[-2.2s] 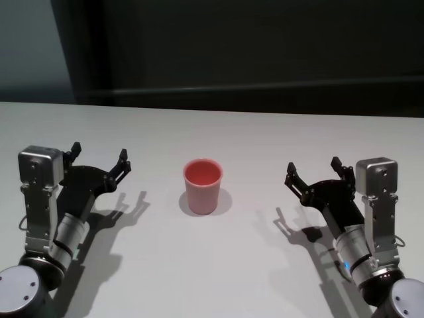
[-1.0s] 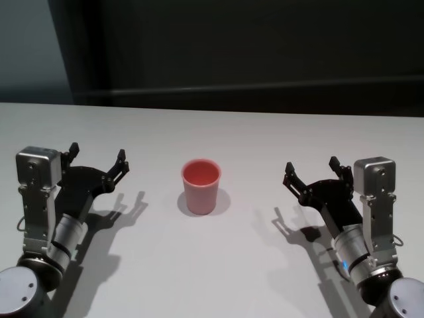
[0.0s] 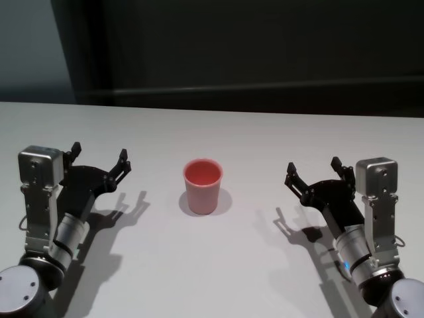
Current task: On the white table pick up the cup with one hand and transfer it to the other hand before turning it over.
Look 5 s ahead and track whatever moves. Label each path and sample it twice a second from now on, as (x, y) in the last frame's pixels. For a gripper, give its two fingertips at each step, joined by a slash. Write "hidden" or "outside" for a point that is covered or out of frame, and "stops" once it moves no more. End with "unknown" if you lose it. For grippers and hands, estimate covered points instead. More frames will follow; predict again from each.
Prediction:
robot's left gripper: (73, 153)/(115, 160) (73, 153)/(115, 160) (74, 153)/(117, 161) (79, 143)/(121, 158) (85, 122)/(124, 151) (103, 107)/(132, 148) (130, 107)/(144, 155) (149, 117)/(148, 165) (166, 135)/(152, 180) (185, 151)/(162, 191) (200, 162)/(171, 197)

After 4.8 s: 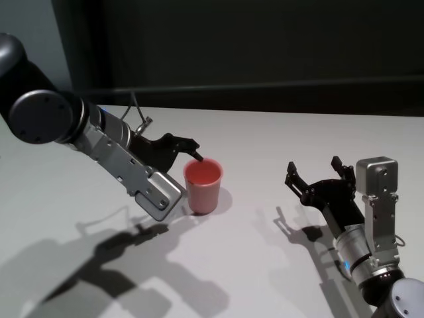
robot's left gripper: (195, 159)/(168, 196) (203, 165)/(173, 198) (202, 170)/(170, 201) (201, 173)/(169, 203) (200, 176)/(169, 205) (201, 178)/(170, 207) (202, 179)/(172, 208) (202, 179)/(172, 208) (201, 179)/(172, 208) (198, 183)/(175, 205) (193, 188)/(180, 200)

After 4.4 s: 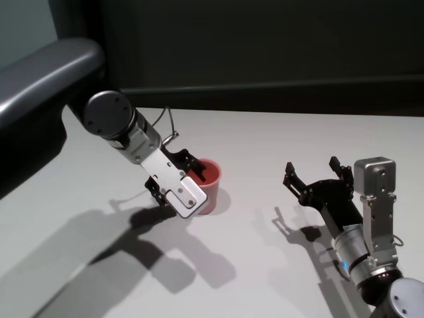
pink plastic cup: (202, 186) (202, 184) (202, 182) (202, 182) (203, 176) (202, 156) (203, 131) (215, 110) (227, 92) (233, 86) (235, 86)
robot's left gripper: (199, 182)/(174, 206) (194, 187)/(179, 201) (189, 191)/(183, 196) (187, 192)/(185, 194) (191, 191)/(189, 193) (192, 172)/(191, 175) (197, 152)/(197, 155) (211, 131)/(211, 134) (223, 112)/(223, 115) (231, 106)/(231, 108) (232, 105)/(232, 108)

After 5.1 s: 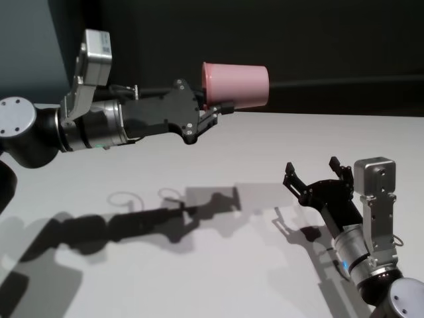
robot's right gripper: (278, 155)/(320, 153) (278, 155)/(320, 153) (278, 155)/(320, 153) (278, 155)/(320, 153) (281, 153)/(322, 153) (296, 143)/(334, 149) (320, 134)/(351, 149) (335, 127)/(355, 150) (333, 117)/(342, 144) (331, 104)/(328, 134) (329, 88)/(315, 120)

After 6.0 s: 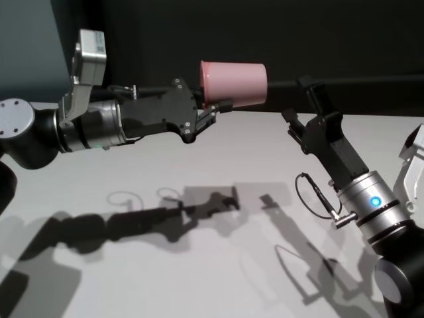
robot's right gripper: (297, 64)/(277, 97) (280, 54)/(262, 89) (265, 46)/(247, 81) (255, 43)/(238, 78) (250, 43)/(234, 79) (246, 45)/(232, 80) (245, 45)/(231, 81) (245, 46)/(232, 79) (244, 49)/(233, 76) stops

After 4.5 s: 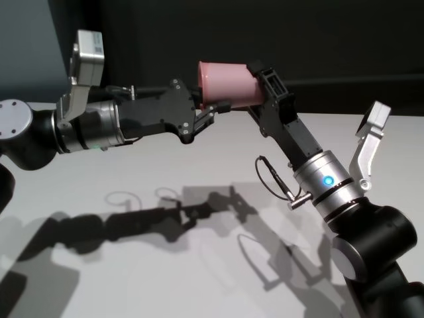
robot's left gripper: (229, 104)/(230, 107) (230, 100)/(233, 111) (230, 92)/(237, 118) (228, 86)/(238, 125) (226, 85)/(237, 127) (213, 90)/(225, 131) (177, 94)/(193, 132) (131, 103)/(155, 133) (114, 126)/(143, 152) (111, 145)/(140, 168) (108, 150)/(138, 171)

